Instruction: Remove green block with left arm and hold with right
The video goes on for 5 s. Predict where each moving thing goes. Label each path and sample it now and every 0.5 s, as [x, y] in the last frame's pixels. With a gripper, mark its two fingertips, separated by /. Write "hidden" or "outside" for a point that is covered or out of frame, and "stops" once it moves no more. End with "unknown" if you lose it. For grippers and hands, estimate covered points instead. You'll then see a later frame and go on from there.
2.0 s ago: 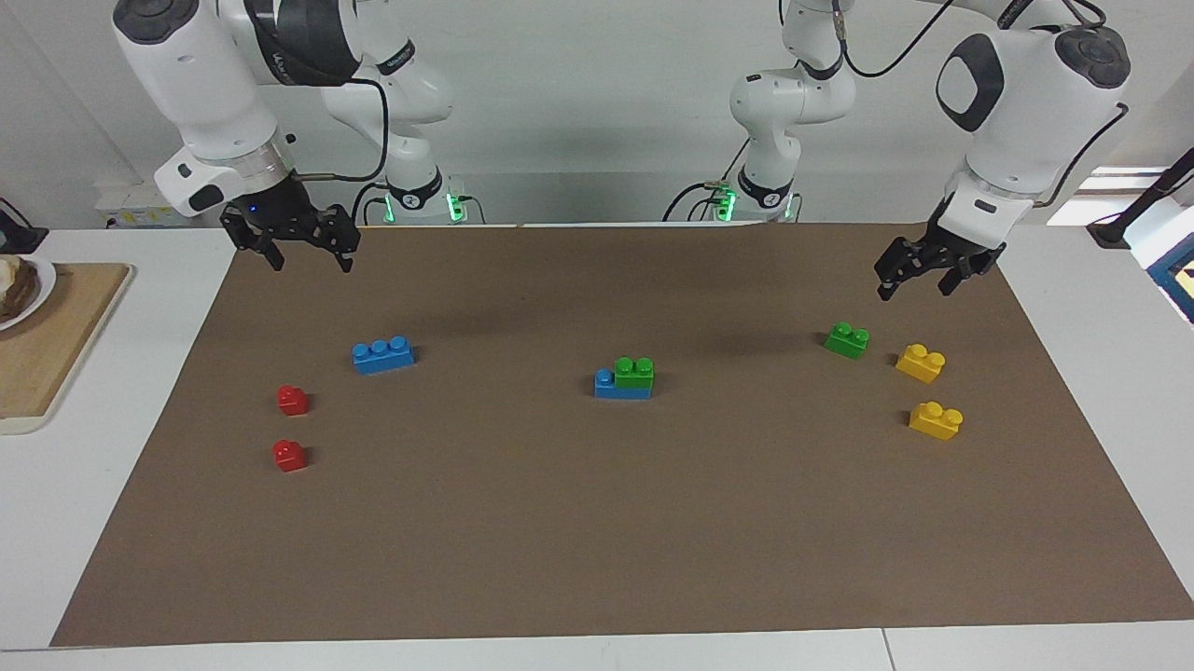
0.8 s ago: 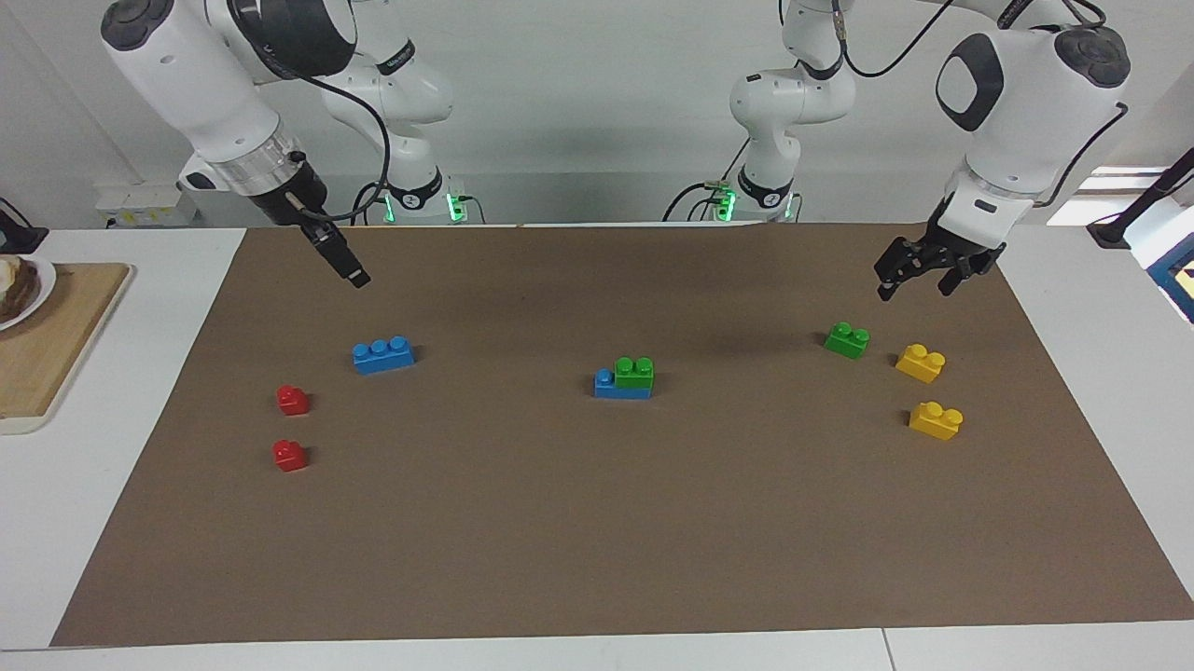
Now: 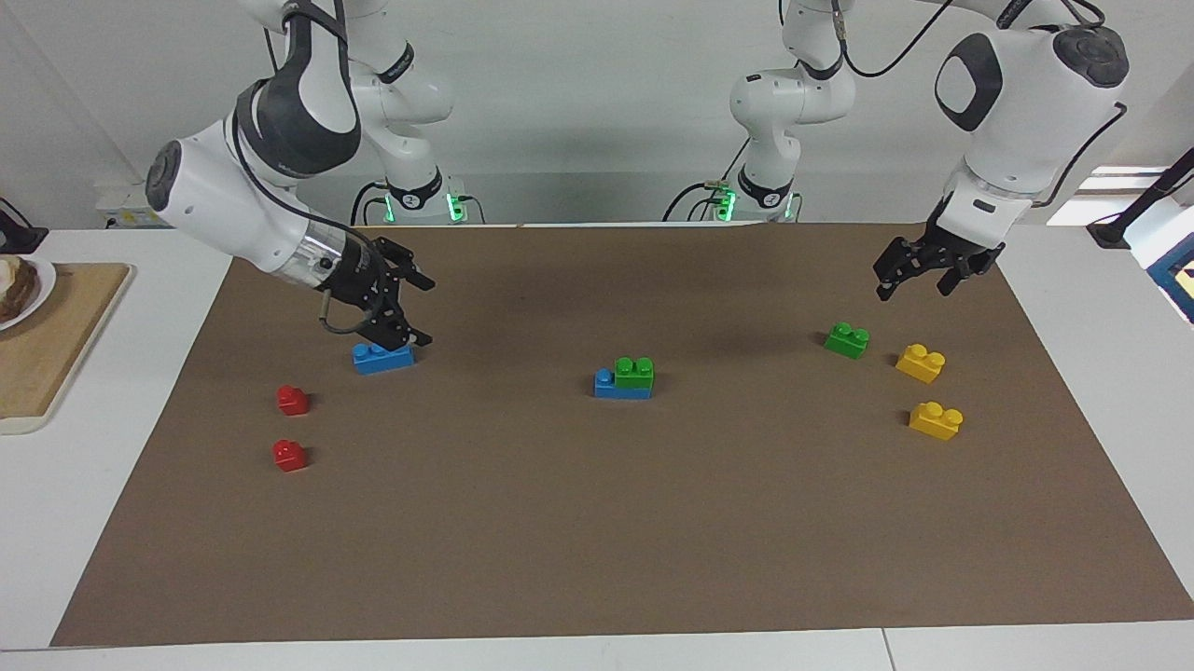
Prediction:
robot's left gripper: [884, 296]/[941, 290] [838, 302]/[886, 285] [762, 304]/[789, 271] [708, 318]/[709, 277] [689, 349]/[680, 308] [676, 375]/[663, 332] [658, 386]/[647, 343] [654, 392]/[641, 350] [652, 393]/[639, 351] [645, 383]/[639, 364] [644, 381]/[639, 365]
robot's right gripper: [448, 299]/[446, 349] [505, 322]/[507, 371] [537, 341]/[539, 388] [556, 352]/[557, 399] [585, 353]/[586, 398] [597, 355]/[598, 398] [606, 360]/[606, 402] [614, 375]/[614, 391] stops

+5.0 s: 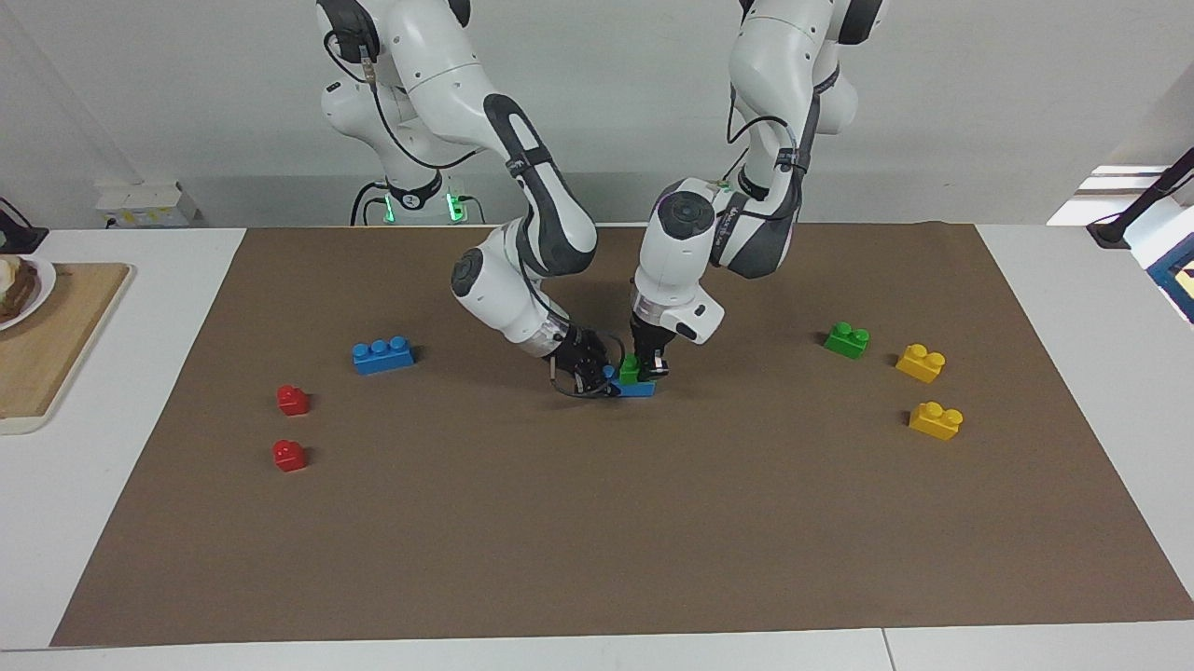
green block: [638, 369] [649, 337] [674, 327] [772, 341] [826, 357] [839, 383] [843, 392] stops
long blue block: [629, 382] [629, 380] [626, 383] [472, 390] [394, 401] [388, 415] stops
robot's left gripper: [644, 381]/[639, 365] [658, 351]/[654, 335] [709, 344]/[708, 327] [802, 361]/[806, 345] [836, 374]/[840, 360] [845, 394]/[849, 380] [847, 407]/[851, 393] [844, 410]/[854, 386] [866, 393]/[889, 360] [888, 344]/[938, 330] [890, 284]/[949, 280]
robot's right gripper: [617, 379]/[618, 394] [618, 379]/[618, 394] [602, 383]/[602, 399] [425, 390]/[424, 407] [386, 406]/[386, 422] [382, 415]/[382, 431] [379, 418]/[378, 434] [375, 412]/[373, 443] [345, 385]/[343, 425] [324, 345]/[349, 377] [282, 300]/[332, 311]

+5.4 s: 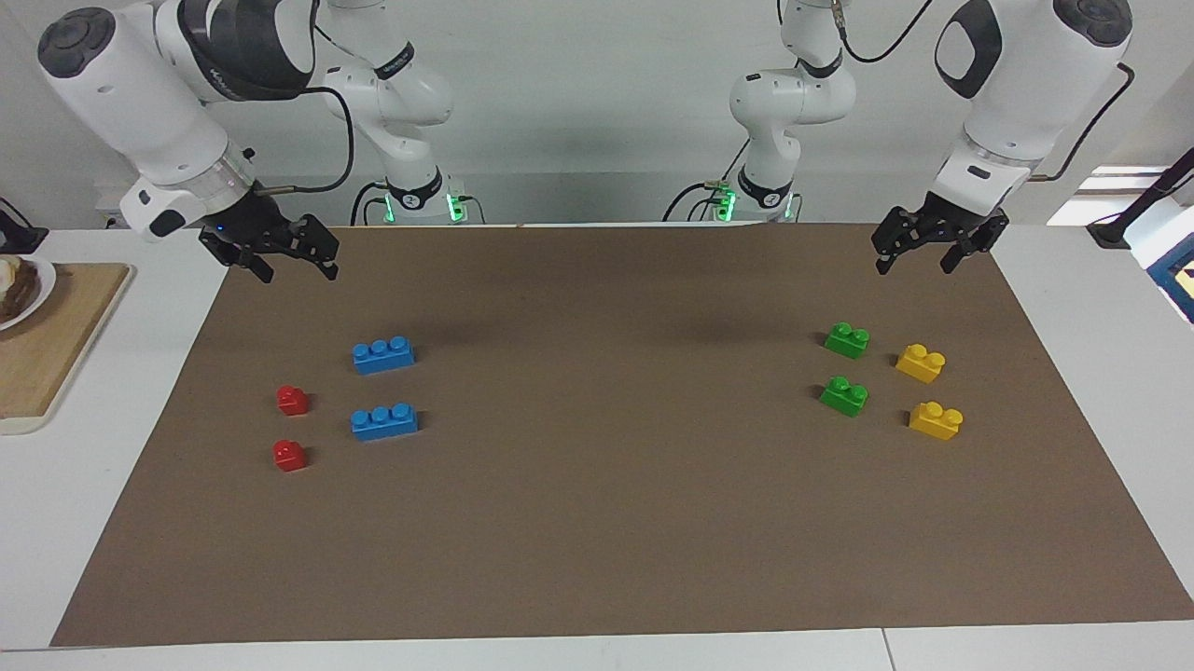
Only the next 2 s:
robot's right gripper: [273, 278]/[332, 275] [265, 268]/[330, 264] [260, 268]/[326, 265] [253, 267]/[321, 266] [249, 267]/[318, 265]

